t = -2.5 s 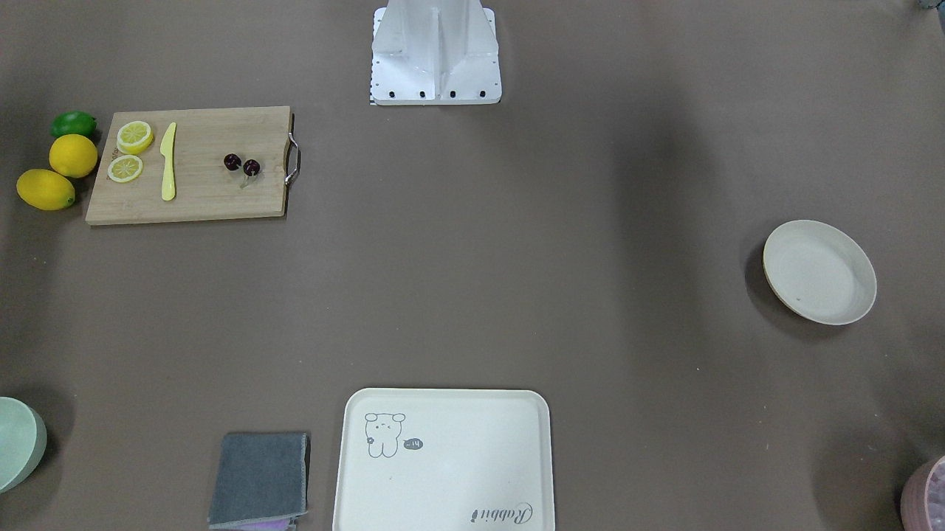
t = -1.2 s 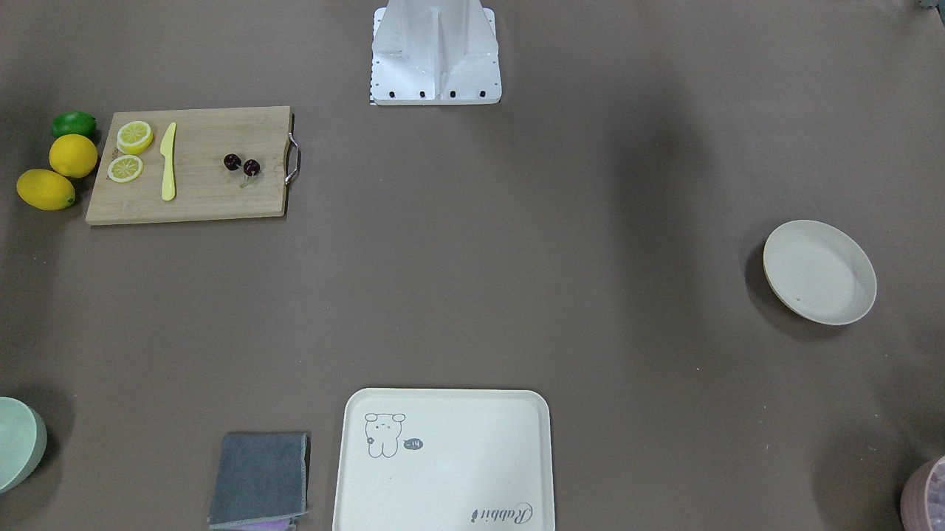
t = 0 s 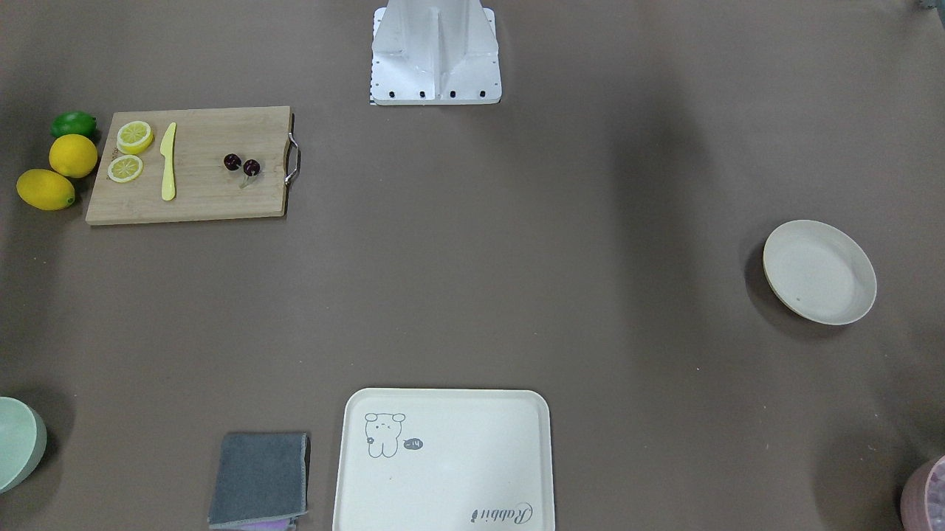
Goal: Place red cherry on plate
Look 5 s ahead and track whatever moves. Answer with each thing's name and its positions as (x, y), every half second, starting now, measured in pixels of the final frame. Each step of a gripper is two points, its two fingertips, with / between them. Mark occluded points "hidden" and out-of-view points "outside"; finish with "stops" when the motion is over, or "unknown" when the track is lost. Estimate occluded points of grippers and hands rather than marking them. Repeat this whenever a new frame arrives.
robot's left gripper: outside outside outside outside outside outside/(904, 266) (902, 279)/(854, 276) (871, 278)/(835, 274) (856, 267)/(847, 266) (878, 264)/(877, 264) (880, 263)/(872, 262)

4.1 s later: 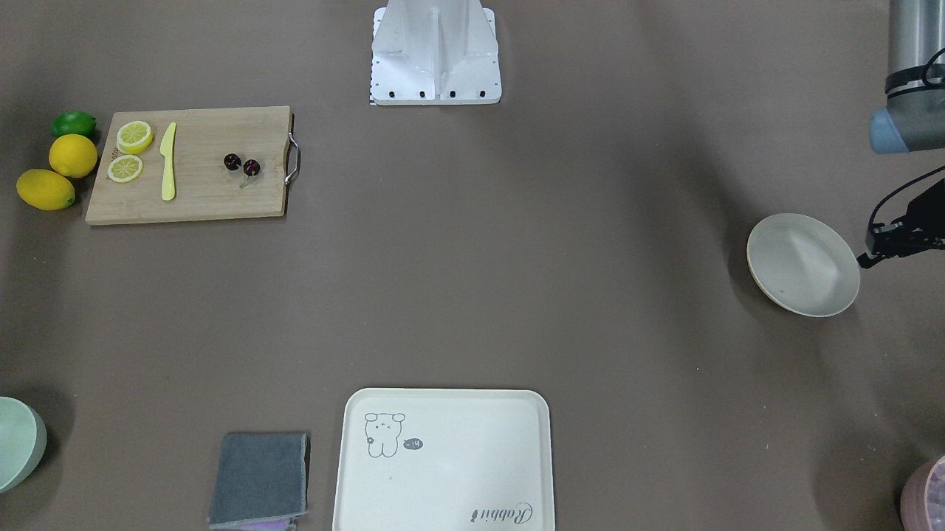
round cream plate: (803, 264) (803, 264) (803, 264) (804, 262) (804, 260) (804, 259) (791, 271) (778, 282) (760, 293) (638, 280) (516, 267)
robot's left gripper: (863, 265)/(857, 264) (879, 264)/(879, 264) (882, 262)/(866, 261) (861, 263)/(835, 261) (848, 262)/(828, 260) (843, 260)/(834, 259) (847, 261)/(843, 261) (853, 266)/(850, 266) (810, 283)/(807, 283) (642, 277)/(640, 278) (525, 256)/(522, 256)
robot's right gripper: outside outside outside outside outside outside outside outside outside outside (82, 213)/(16, 224)

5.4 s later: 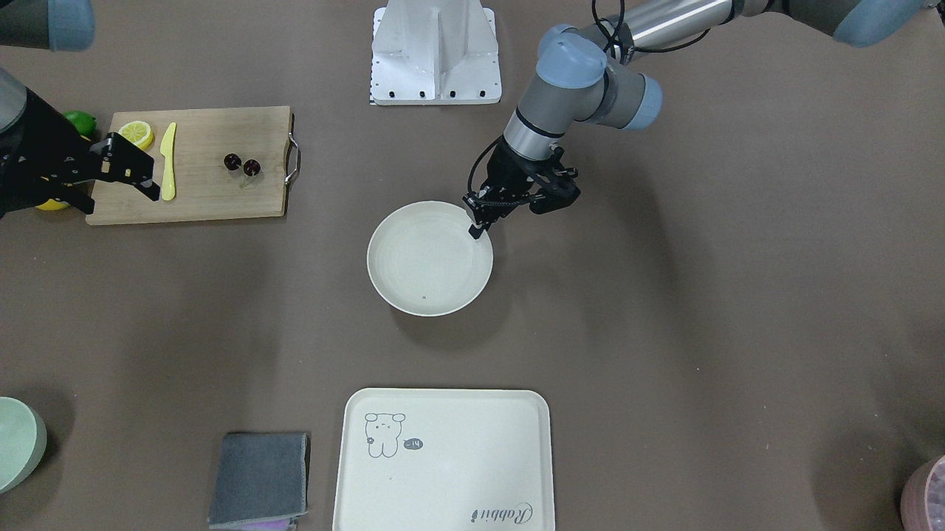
pair of dark red cherries: (242, 165) (242, 165) (242, 165) (242, 165) (242, 165) (242, 165) (242, 165) (242, 165) (294, 178) (353, 193) (402, 215)
robot's left gripper: (476, 236)/(474, 236) (468, 225)/(466, 226) (484, 230)/(473, 233) (518, 234)/(479, 243) (537, 244)/(493, 251) (539, 245)/(494, 252) (539, 246)/(495, 253) (538, 246)/(495, 253) (551, 255)/(506, 263) (617, 290)/(564, 291) (661, 298)/(608, 302)
robot's right gripper: (156, 195)/(95, 208) (202, 182)/(146, 197) (222, 175)/(168, 190) (255, 163)/(205, 182) (273, 155)/(227, 176) (270, 158)/(228, 176) (265, 165)/(232, 179) (260, 171)/(245, 177) (260, 173)/(245, 178) (337, 182)/(321, 188) (437, 231)/(422, 237)

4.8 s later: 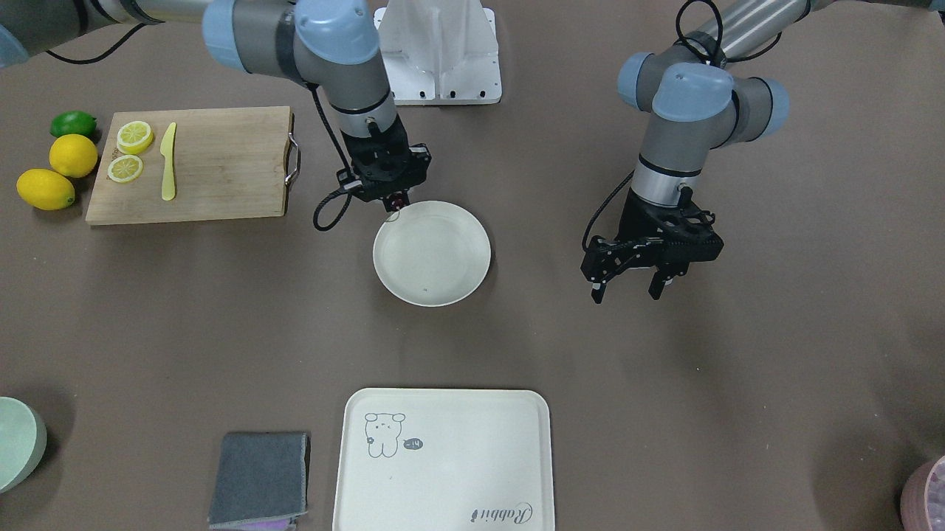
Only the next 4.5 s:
pair of dark red cherries: (390, 202) (420, 235) (439, 256) (435, 252) stops
robot's left gripper: (650, 298)/(597, 301) (670, 301)/(617, 305) (675, 304)/(623, 309) (677, 304)/(625, 310) (700, 308)/(648, 315) (834, 301)/(774, 301) outside/(898, 274) outside outside outside
robot's right gripper: (405, 205)/(390, 211) (458, 258)/(443, 264) (452, 257)/(437, 262) (457, 237)/(423, 249) (409, 203)/(351, 217) (160, 205)/(83, 224) outside outside outside outside

